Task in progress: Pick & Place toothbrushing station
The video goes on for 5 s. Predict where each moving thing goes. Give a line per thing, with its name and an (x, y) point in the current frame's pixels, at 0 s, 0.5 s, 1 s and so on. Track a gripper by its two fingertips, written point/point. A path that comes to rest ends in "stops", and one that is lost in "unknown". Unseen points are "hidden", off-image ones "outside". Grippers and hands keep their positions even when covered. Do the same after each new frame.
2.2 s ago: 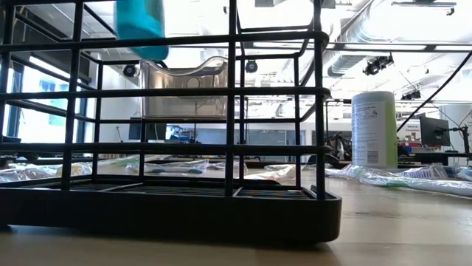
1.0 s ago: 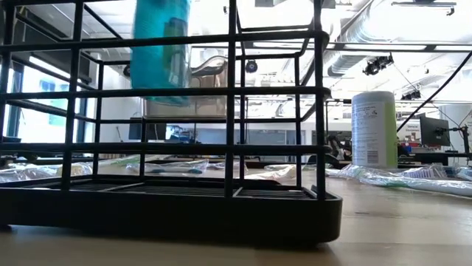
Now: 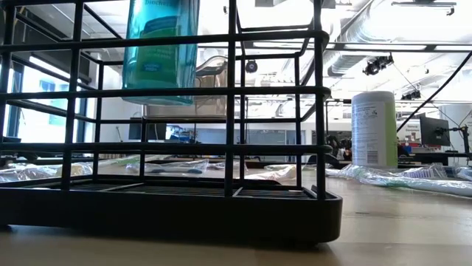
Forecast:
blue mouthwash bottle: (162, 24) (157, 24) (162, 55) (155, 74) (148, 93) (143, 104) stops
left gripper: outside outside (164, 7)/(193, 15) (157, 28)/(189, 41) (151, 48)/(184, 67) (147, 59)/(181, 81) (145, 49)/(180, 75) (161, 38)/(188, 56) (188, 37)/(201, 35) outside (199, 6)/(204, 7)

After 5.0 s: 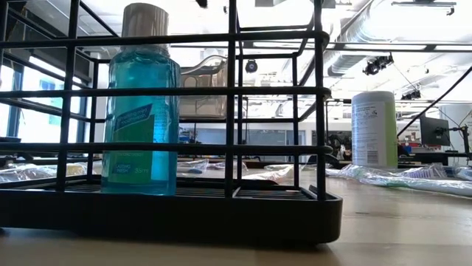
left gripper: (199, 6)/(204, 7) (199, 36)/(210, 33) (159, 60)/(173, 60) (131, 106)/(156, 106) (124, 130)/(151, 130) (123, 142)/(151, 142) (122, 154)/(151, 154) (123, 162)/(151, 162) (127, 165)/(148, 165) (133, 166)/(142, 166) (128, 149)/(137, 149)

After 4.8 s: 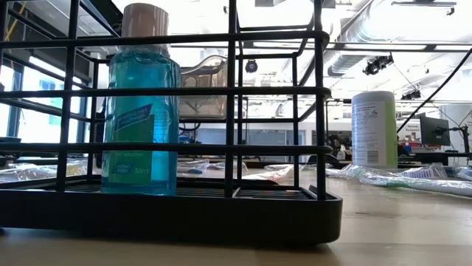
left gripper: (133, 166)/(142, 166) (128, 92)/(137, 92) (133, 18)/(142, 18) outside outside outside outside outside outside outside outside

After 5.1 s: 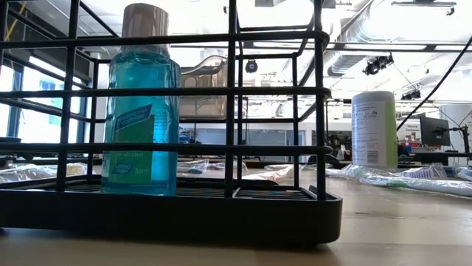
wrapped green and white toothbrush: hidden hidden hidden hidden hidden (271, 4) (265, 18) (252, 50) (251, 80) (250, 84) (251, 86)

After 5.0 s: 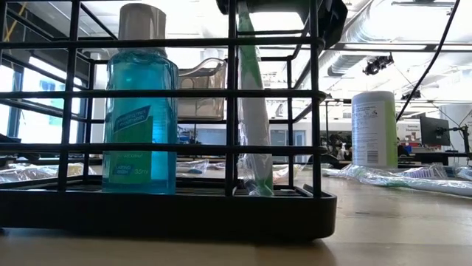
wrapped green and white toothbrush: (251, 86) (253, 86) (260, 86) stops
left gripper: outside outside outside outside outside outside (125, 37)/(147, 37) (130, 75)/(156, 75) (134, 115)/(164, 115) (137, 139)/(166, 139) (140, 164)/(168, 164)
right gripper: (221, 9)/(220, 0) (222, 14)/(218, 0) (224, 24)/(216, 0) outside outside outside outside outside outside outside (340, 10)/(341, 1)

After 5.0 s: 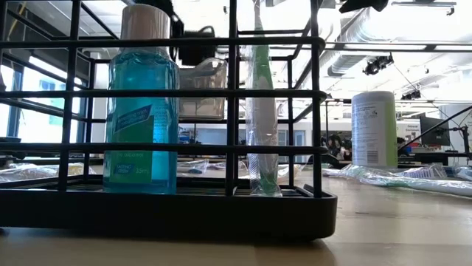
wrapped teal and white toothbrush: (167, 168) (169, 168) (171, 168) (170, 157) (161, 70) hidden hidden hidden hidden hidden hidden
left gripper: (140, 164)/(168, 164) (144, 167)/(164, 167) (148, 169)/(159, 169) (147, 158)/(157, 158) (146, 72)/(156, 72) outside outside outside outside outside outside
right gripper: (340, 10)/(341, 1) (330, 17)/(331, 7) (321, 23)/(321, 12) (319, 24)/(319, 13) (322, 29)/(319, 18) outside outside outside outside outside outside

